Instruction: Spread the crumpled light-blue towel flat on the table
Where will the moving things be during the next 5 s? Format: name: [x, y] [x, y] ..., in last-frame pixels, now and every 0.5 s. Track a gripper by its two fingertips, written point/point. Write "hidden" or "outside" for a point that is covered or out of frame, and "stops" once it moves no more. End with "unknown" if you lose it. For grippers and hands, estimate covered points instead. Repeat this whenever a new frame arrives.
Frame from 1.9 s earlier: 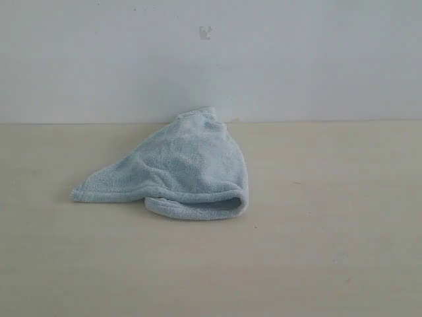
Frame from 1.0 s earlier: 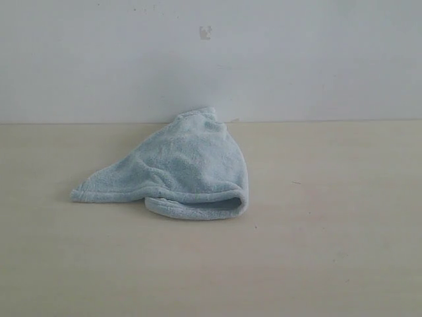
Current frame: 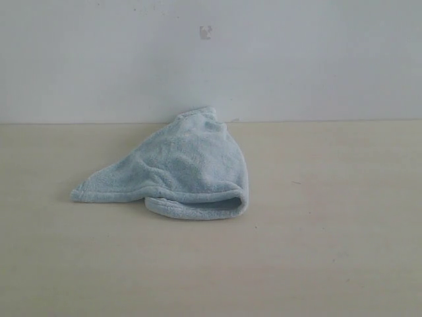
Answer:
light-blue towel: [181, 169] [181, 169] [181, 169] [181, 169] [181, 169] [181, 169] [181, 169] [192, 184] [231, 230] [252, 254] [244, 256]
robot's right gripper: outside outside [389, 199]/[389, 199] [277, 244]/[277, 244] [268, 199]/[268, 199] [237, 195]/[237, 195] [227, 212]/[249, 200] [248, 224]/[249, 223] [330, 305]/[330, 304] [352, 311]/[352, 310] [266, 271]/[267, 270]

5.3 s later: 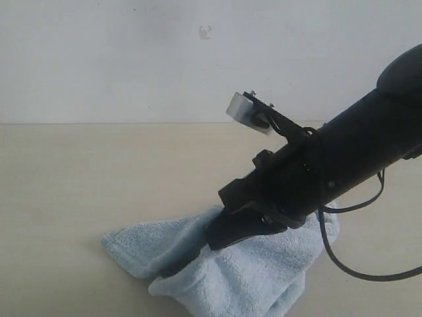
light-blue towel: [239, 257] [239, 257] [239, 257] [240, 257] [242, 256] [232, 237] [227, 239] stops
robot's left gripper: outside [77, 202]/[79, 203] [165, 248]/[165, 252] [151, 246]/[157, 278] [156, 248]/[161, 262] [156, 184]/[158, 185] [145, 187]/[147, 189] [146, 192]/[148, 193] [147, 188]/[149, 189] [144, 187]/[146, 188] [145, 185]/[146, 186]
robot's right gripper: [212, 242]/[213, 242] [222, 246]/[223, 245] [265, 241]/[266, 240] [279, 234]/[279, 234] [278, 233]/[279, 232] [304, 229]/[305, 228] [302, 214]/[303, 214] [289, 239]/[313, 222] [260, 185]/[291, 173] [194, 284]/[214, 252] [193, 287]/[209, 251]

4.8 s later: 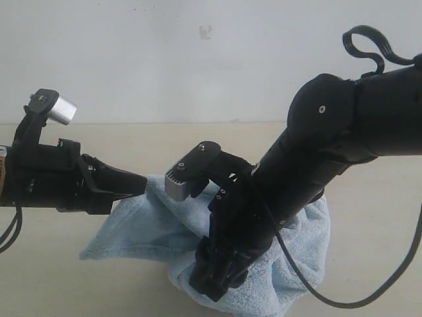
light-blue towel: [228, 238] [228, 238] [228, 239] [228, 240] [228, 240] [228, 239] [220, 225] [273, 199] [295, 228] stops
robot's left gripper: [145, 186]/[146, 187] [145, 185]/[146, 186] [145, 186]/[146, 187] [145, 187]/[147, 188] [145, 187]/[147, 188] [145, 187]/[147, 188] [145, 187]/[147, 188] [107, 150]/[109, 151] [96, 175]/[98, 177] [143, 218]/[147, 221] [174, 198]/[191, 212]
robot's right gripper: [194, 287]/[213, 253] [197, 251]/[210, 212] [218, 303]/[228, 266] [229, 288]/[230, 285] [201, 296]/[217, 256] [211, 290]/[213, 284] [225, 213]/[225, 212] [368, 111]/[369, 110] [320, 154]/[322, 153] [357, 164]/[386, 153] [320, 185]/[353, 175]

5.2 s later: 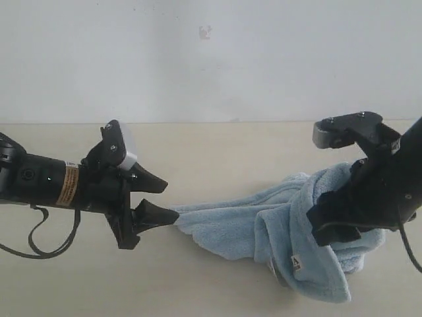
light-blue towel: [295, 228] [295, 227] [290, 217] [268, 207] [254, 214] [251, 224] [253, 232] [245, 234] [245, 234] [238, 226] [229, 226]
robot's left gripper: [169, 190]/[180, 220] [189, 210]/[197, 235] [192, 179]/[192, 181] [94, 85]/[96, 87] [4, 152]/[7, 153] [29, 156]/[32, 157] [68, 191]/[97, 209] [146, 159]/[167, 181] [177, 230]/[185, 278] [151, 235]/[152, 239] outside
robot's right gripper: [315, 236]/[354, 224] [310, 267]/[344, 259] [326, 234]/[326, 234] outside outside outside [391, 190]/outside [315, 182]/[350, 166] [275, 259]/[309, 245] [272, 256]/[306, 243] [281, 264]/[314, 248]

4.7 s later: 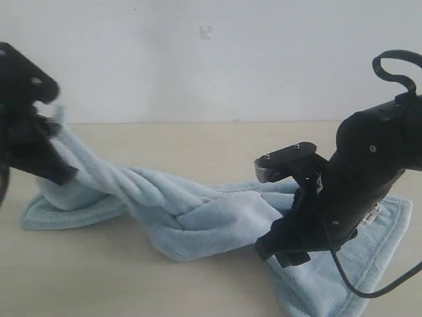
light-blue towel: [234, 221] [225, 229] [216, 236] [208, 242] [208, 242] [208, 242] [208, 242] [210, 242] [236, 235] stops
robot's left gripper: [68, 135]/[71, 137] outside/[3, 185] [24, 182]/[29, 186] [18, 164]/[55, 194] [21, 163]/[59, 192] [61, 178]/[68, 183] [89, 181]/[92, 183] [102, 182]/[104, 184] [102, 182]/[104, 184] [92, 181]/[94, 184] [11, 180]/[24, 186]
robot's right gripper: [279, 260]/[311, 245] [306, 297]/[337, 274] [312, 274]/[341, 252] [330, 244]/[364, 240] [333, 248]/[350, 245] [377, 211]/[378, 211] [377, 219]/[378, 219] [391, 218]/[392, 218] [420, 196]/[421, 196] [369, 118]/[370, 118] [356, 253]/[357, 252]

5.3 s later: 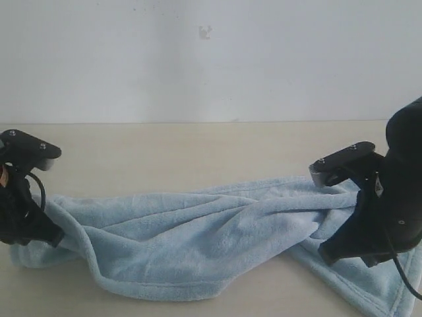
light-blue towel: [237, 236] [234, 230] [231, 225] [229, 221] [228, 221] [195, 203] [182, 203] [183, 214] [183, 219] [201, 240] [211, 254]
robot's left gripper: [18, 234]/[30, 240] [34, 211]/[65, 225] [10, 153]/[13, 154] [15, 168]/[18, 169] [18, 167]/[21, 168] outside outside outside outside outside outside
robot's right gripper: [368, 259]/[371, 258] [342, 278]/[369, 265] [363, 310]/[389, 295] [354, 314]/[379, 299] outside/[372, 312] [364, 265]/[366, 264] outside outside outside outside [419, 287]/outside

